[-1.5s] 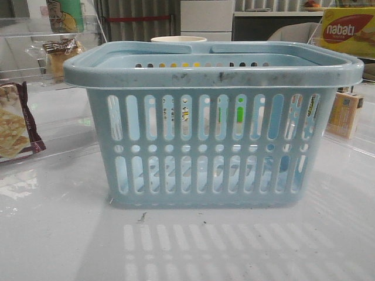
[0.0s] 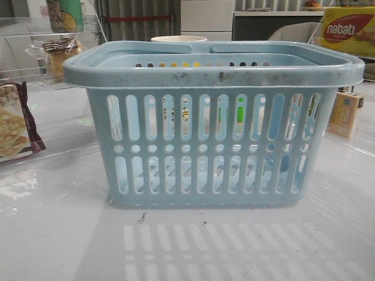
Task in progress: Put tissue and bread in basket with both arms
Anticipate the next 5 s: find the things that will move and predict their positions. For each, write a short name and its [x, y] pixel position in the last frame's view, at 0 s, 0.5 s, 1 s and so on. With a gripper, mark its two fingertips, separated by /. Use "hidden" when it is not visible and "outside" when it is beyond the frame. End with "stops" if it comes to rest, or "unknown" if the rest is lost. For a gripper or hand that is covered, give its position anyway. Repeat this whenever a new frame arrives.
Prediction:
black tissue pack: hidden hidden hidden hidden hidden hidden hidden hidden hidden [288, 24] [267, 104]
right gripper: outside outside outside outside outside outside outside outside outside [273, 9]/[291, 15] [238, 25]/[272, 30]

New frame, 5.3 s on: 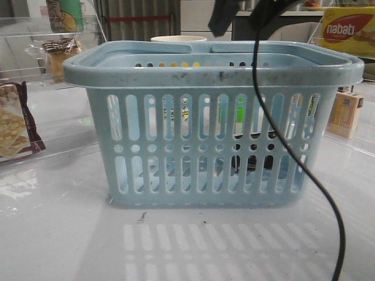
bread in clear wrapper: [60, 59] [60, 59] [60, 59] [60, 59] [60, 59] [60, 59] [60, 59] [60, 59] [60, 59] [59, 52] [59, 47]
left gripper: outside outside outside outside outside [50, 28]/[0, 29] [48, 43]/[0, 44] [53, 54]/[8, 56] [67, 60]/[22, 64] [61, 55]/[34, 58] [56, 52]/[45, 53]

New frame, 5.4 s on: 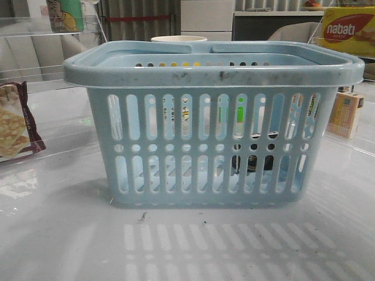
bread in clear wrapper: hidden [166, 8] [184, 50] [178, 146] stops
left gripper: outside outside [175, 54]/[159, 54] [175, 34]/[142, 27] outside outside outside outside outside outside outside

